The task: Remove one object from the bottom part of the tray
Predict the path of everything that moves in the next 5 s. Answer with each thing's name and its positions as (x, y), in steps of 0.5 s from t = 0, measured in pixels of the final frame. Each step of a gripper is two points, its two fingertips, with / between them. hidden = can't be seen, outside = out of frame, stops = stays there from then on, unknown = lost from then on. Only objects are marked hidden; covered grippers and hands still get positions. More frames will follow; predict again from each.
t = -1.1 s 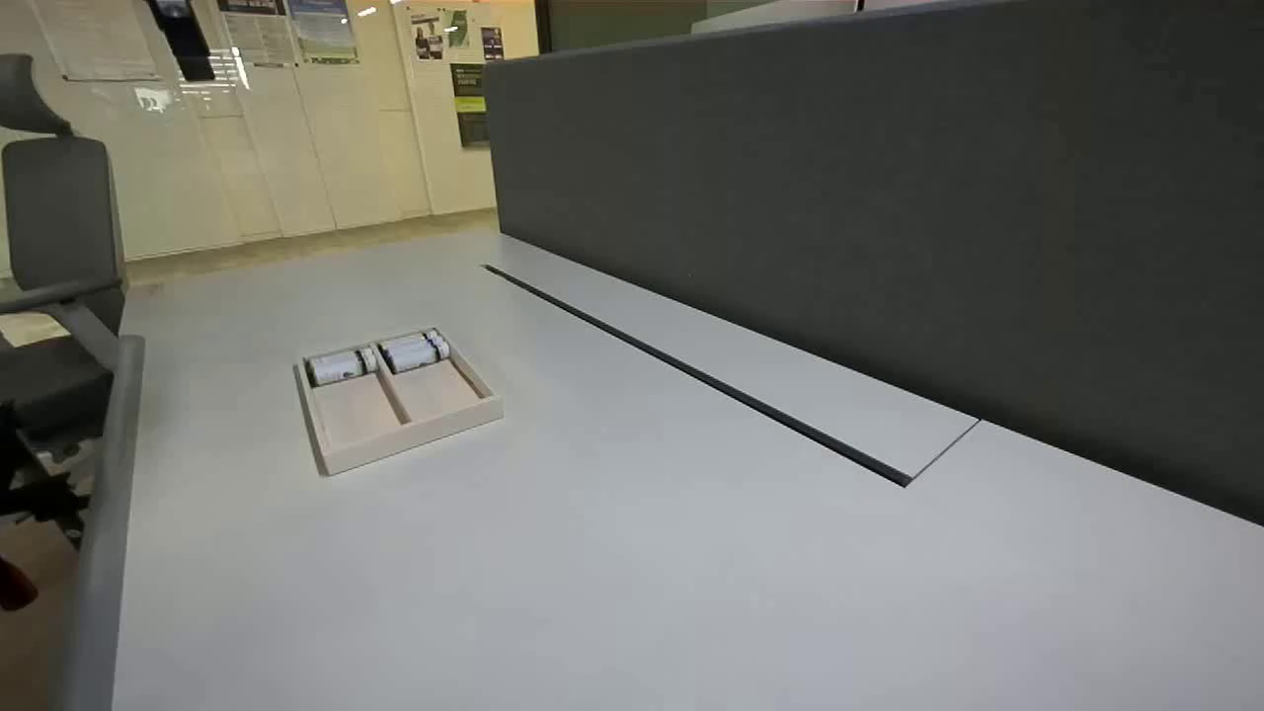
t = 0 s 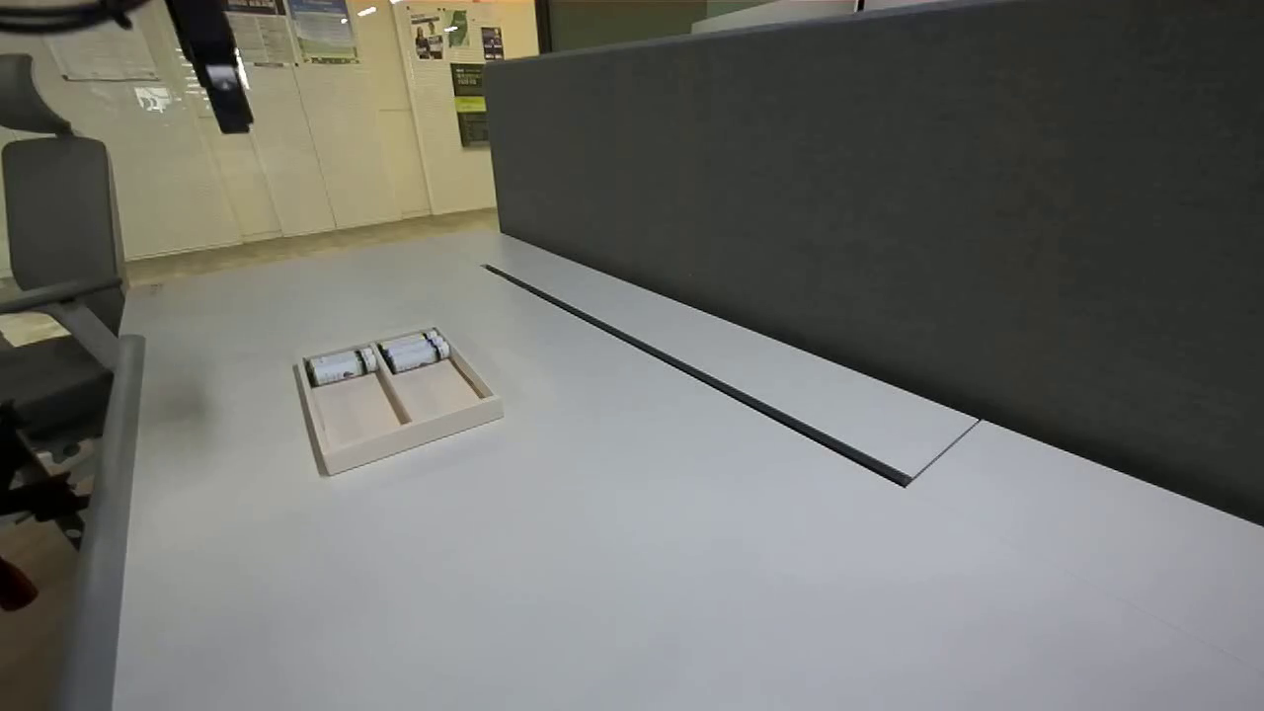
small white tube with green label: (344, 367) (344, 367) (344, 367) (344, 367) (344, 368) (344, 369) (344, 371) (345, 373) (349, 378) (351, 364) (359, 341)
black robot gripper: (237, 132)/(229, 119) (312, 257)/(292, 243) (334, 322)/(310, 300) (339, 334)/(317, 312) (344, 346)/(325, 324) (350, 365)/(331, 340) (356, 383)/(338, 355) (359, 393)/(343, 366) (358, 393)/(347, 372) (359, 375)/(350, 358) (372, 352)/(362, 335)

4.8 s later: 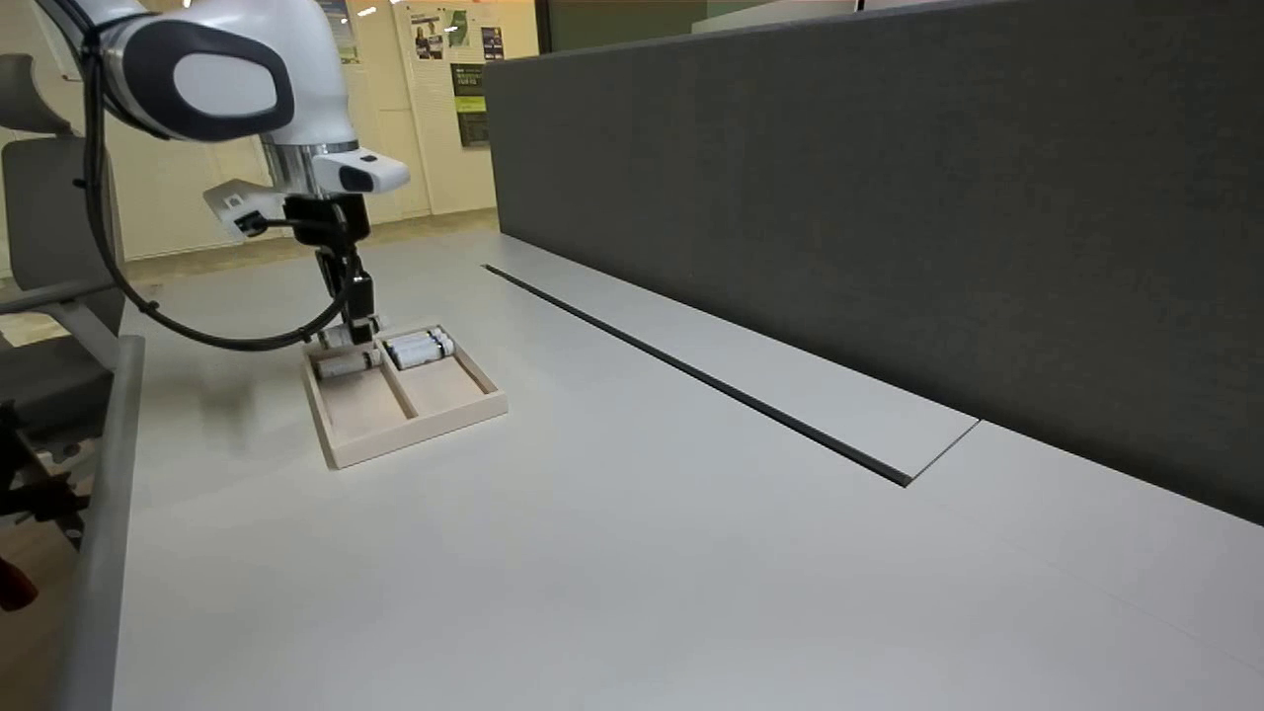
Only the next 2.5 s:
small white tube with green label: (350, 332) (374, 360) (411, 452) (432, 512) (454, 572) (467, 605)
black robot gripper: (361, 342)/(352, 326) (387, 372)/(377, 354) (421, 474)/(409, 450) (446, 531)/(431, 504) (472, 588)/(453, 557) (485, 574)/(461, 530)

